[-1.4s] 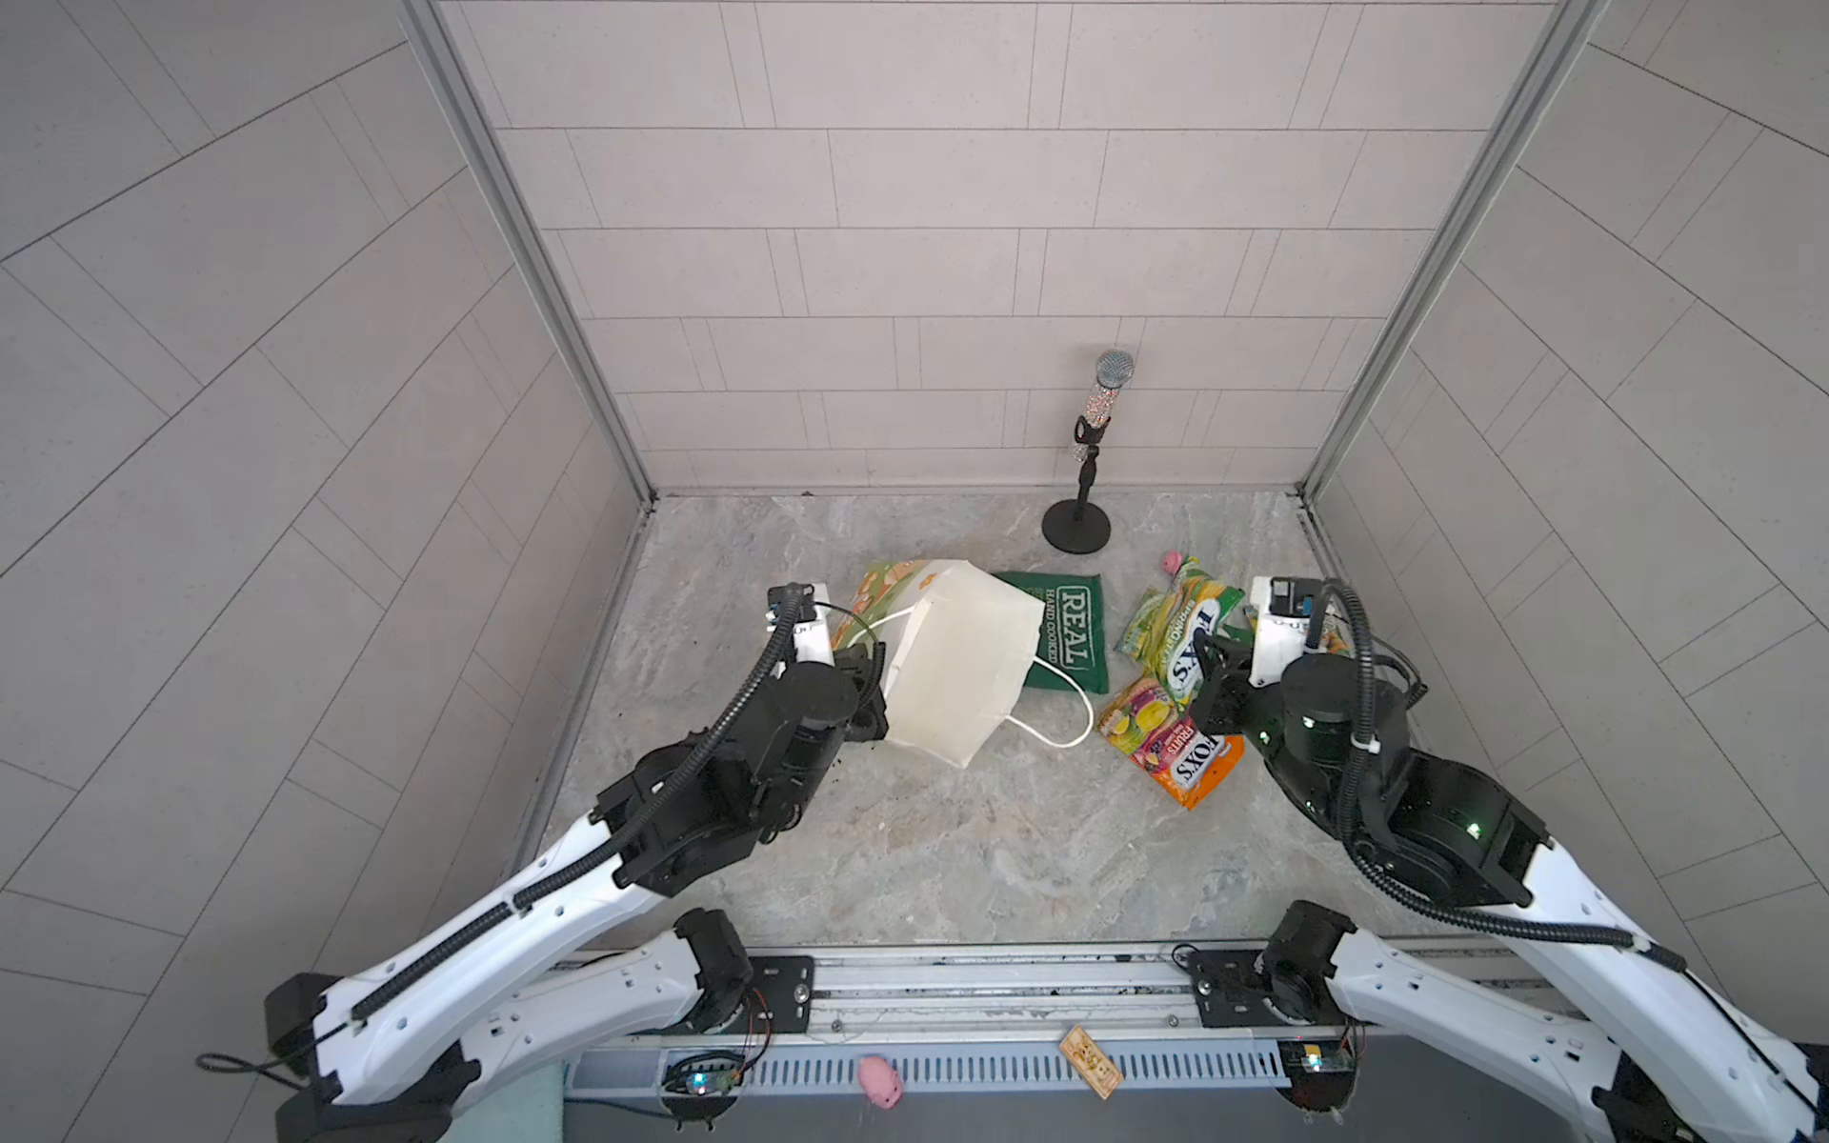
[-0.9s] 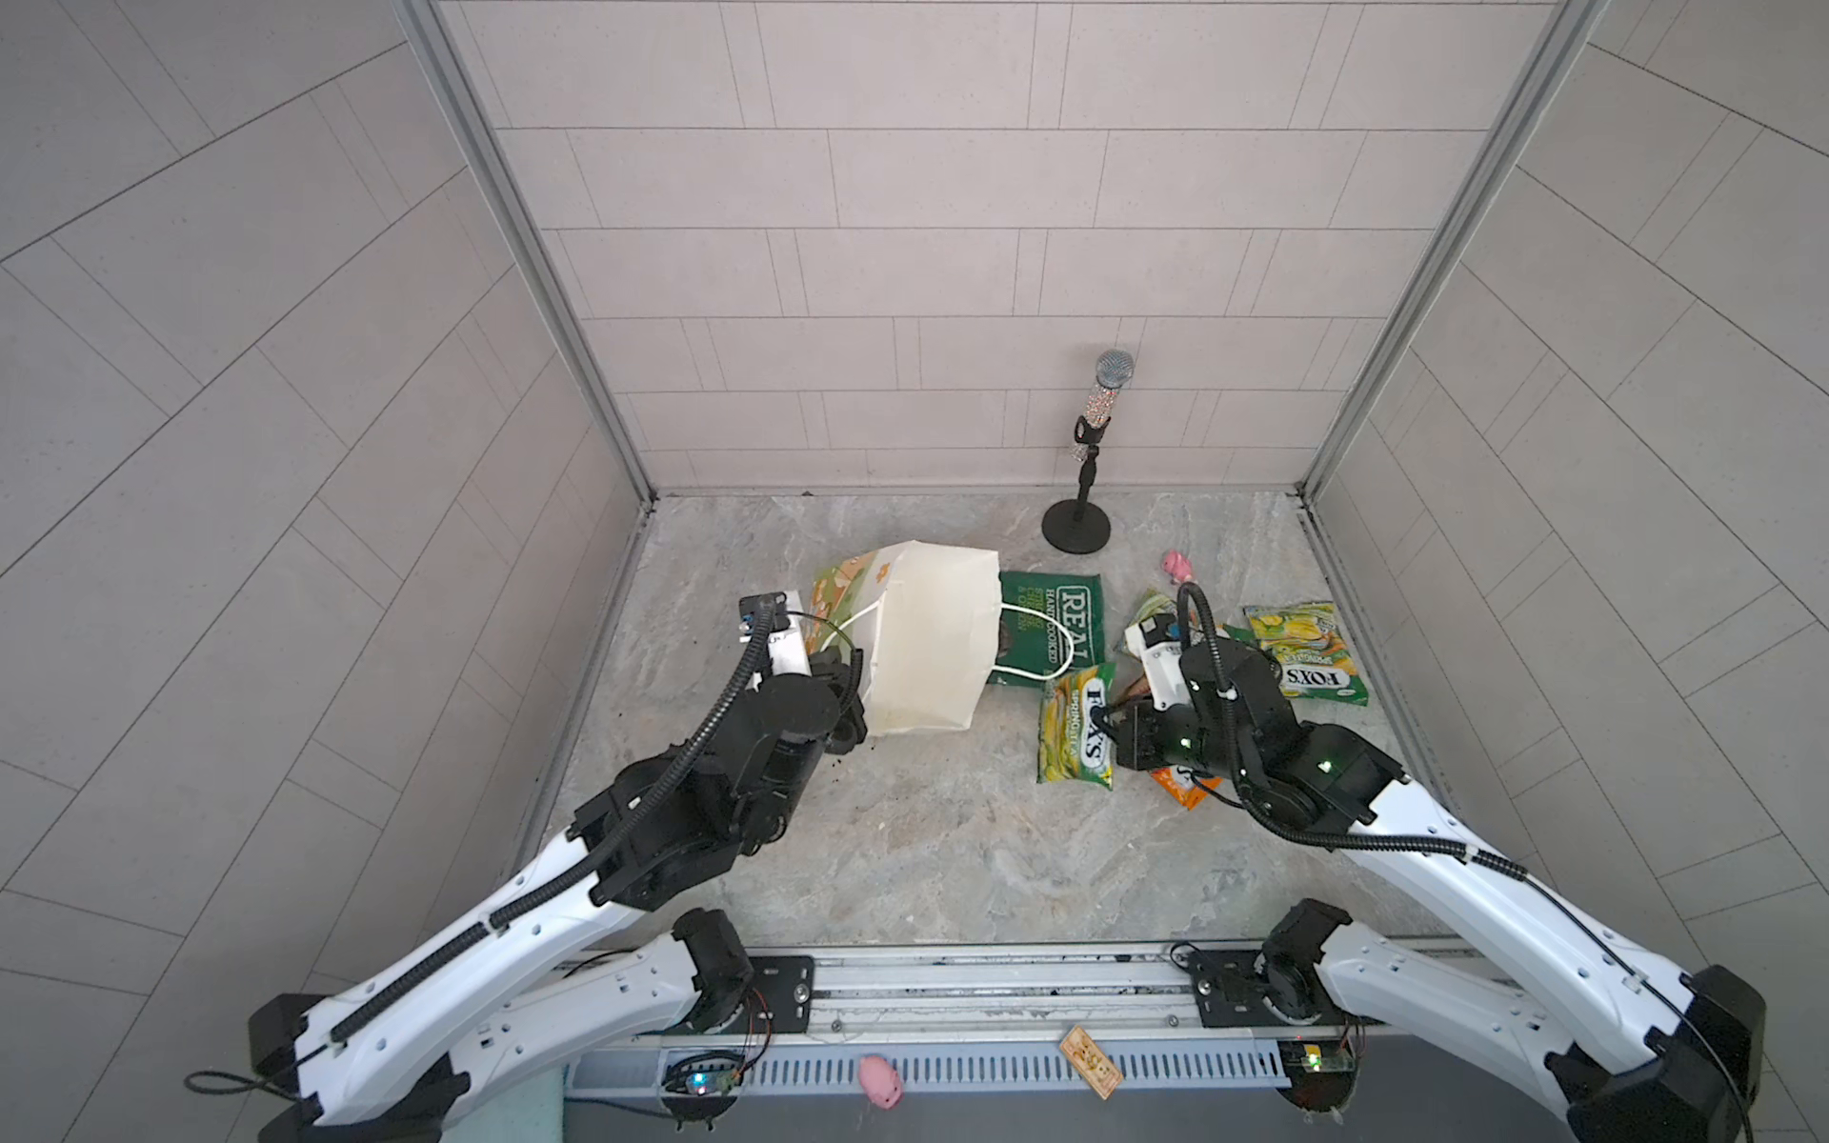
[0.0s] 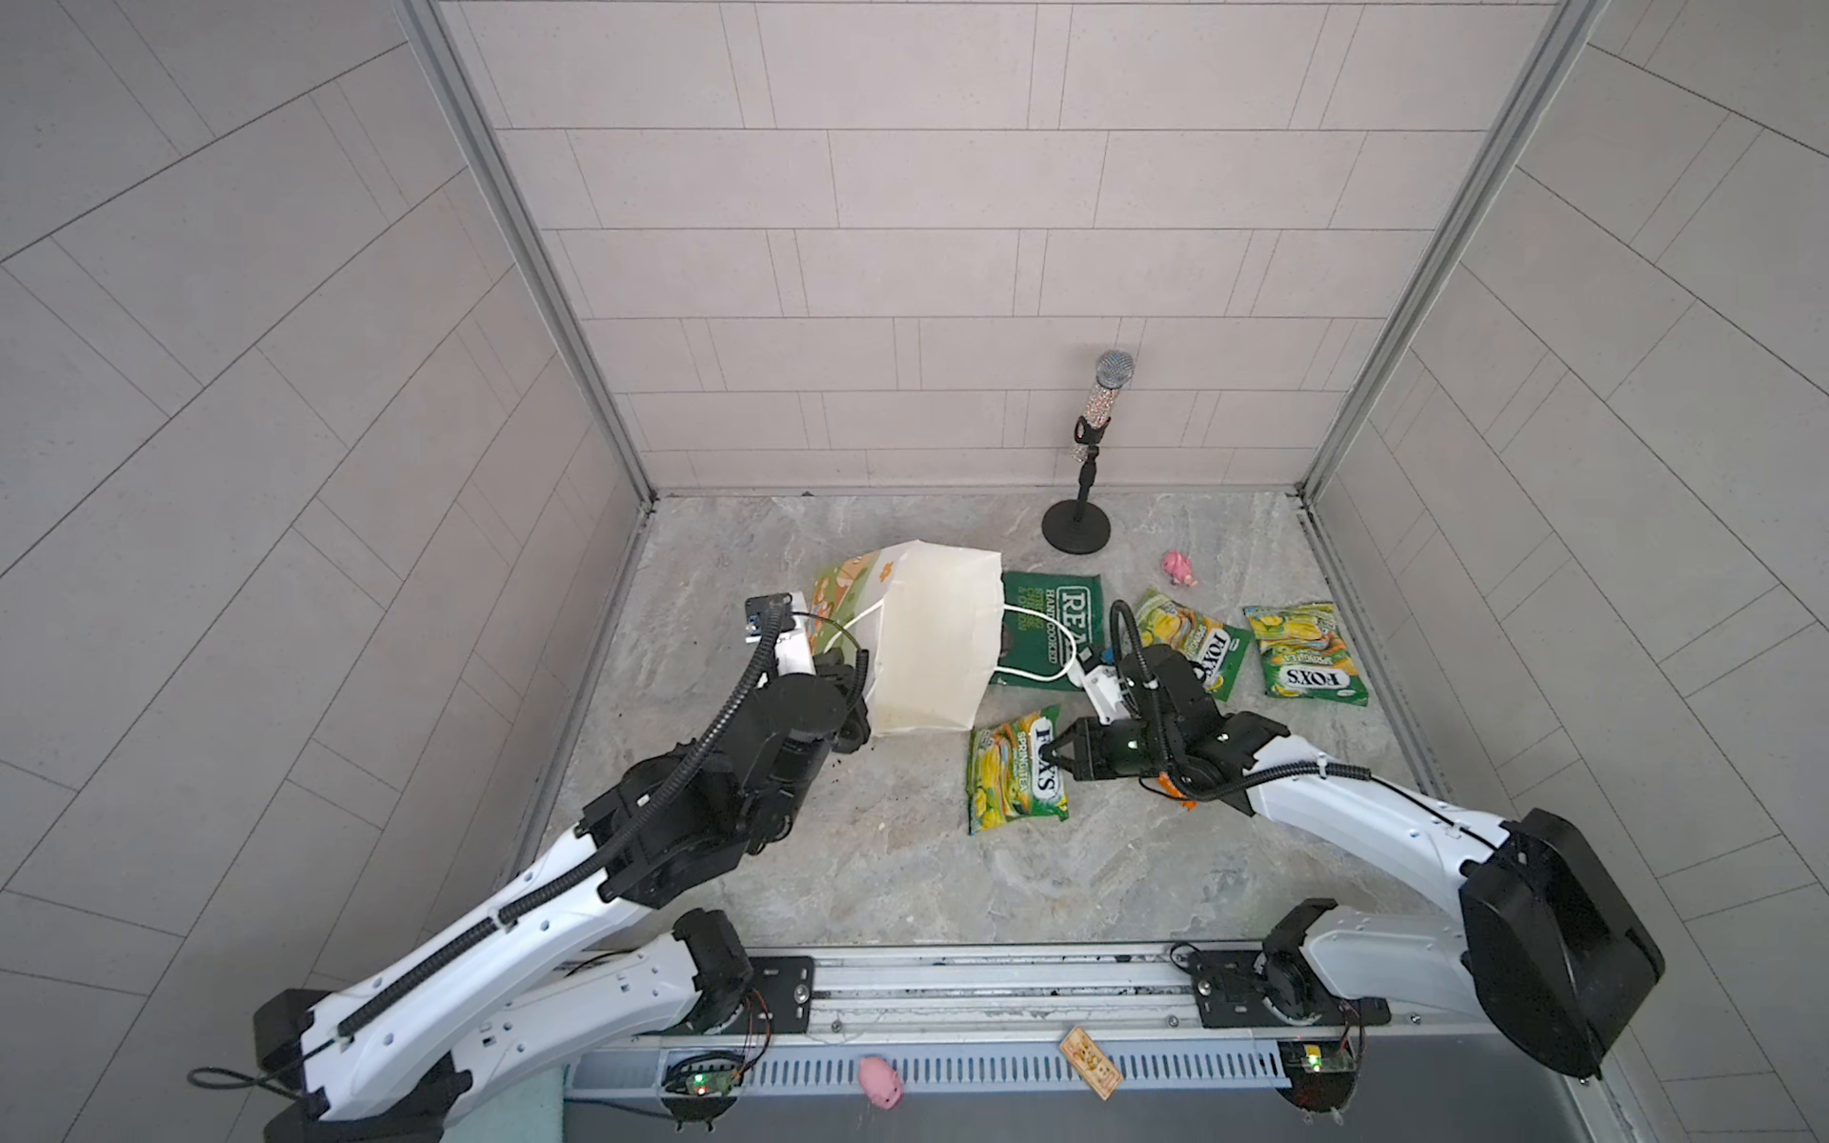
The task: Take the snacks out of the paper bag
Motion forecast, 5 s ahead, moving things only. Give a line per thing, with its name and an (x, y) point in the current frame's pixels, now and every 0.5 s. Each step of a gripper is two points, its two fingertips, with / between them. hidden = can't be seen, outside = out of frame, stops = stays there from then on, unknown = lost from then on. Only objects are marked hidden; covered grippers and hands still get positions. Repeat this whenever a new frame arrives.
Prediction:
white paper bag: (912, 634) (909, 632) (932, 634) (937, 632) (936, 630) (945, 625) (917, 619) (879, 622) (853, 630) stops
yellow-green Fox's candy packet: (1017, 772) (1052, 777) stops
left gripper: (866, 652)/(857, 652) (874, 649)/(866, 649) (903, 629)/(895, 629) (940, 569)/(932, 569) (946, 530)/(937, 530) (944, 511)/(935, 511) (885, 507)/(877, 507) (811, 518)/(803, 518) (788, 520)/(780, 520) (710, 516)/(686, 524) (682, 572)/(640, 571)
right gripper: (1043, 757)/(1046, 746) (1080, 766)/(1077, 726) (1094, 763)/(1083, 723) (1117, 754)/(1109, 720) (1124, 755)/(1118, 720) (1125, 757)/(1120, 722) (1126, 757)/(1120, 723) (1126, 757)/(1120, 723) (1126, 757)/(1120, 723) (1135, 748)/(1128, 713) (1200, 709)/(1200, 674)

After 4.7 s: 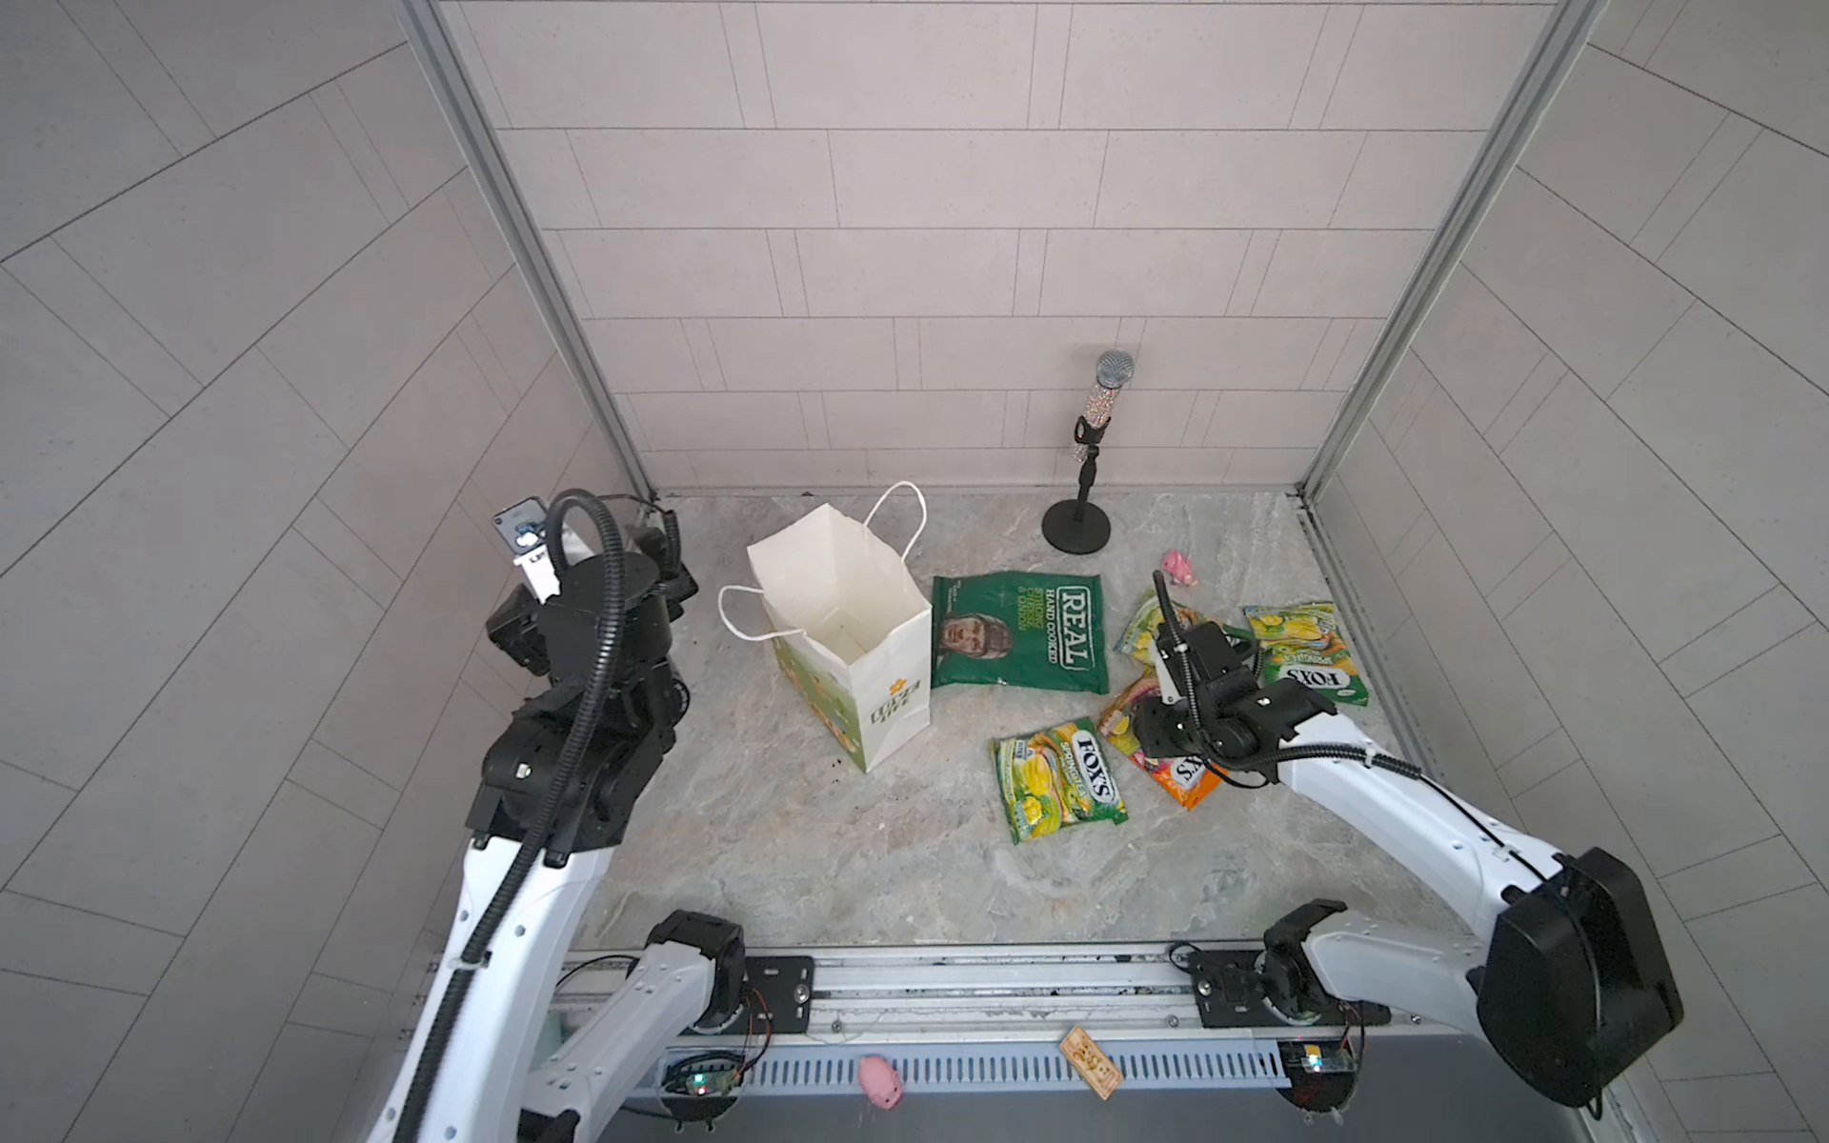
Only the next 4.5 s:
left gripper: (672, 514)/(640, 526) (694, 598)/(647, 592) (735, 628)/(682, 620) (767, 647)/(707, 638) (783, 648)/(716, 640) stops
right gripper: (1140, 743)/(1132, 709) (1221, 697)/(1226, 664) (1226, 695)/(1242, 667) (1222, 690)/(1251, 670) (1204, 679)/(1249, 674) (1186, 660)/(1238, 663) stops

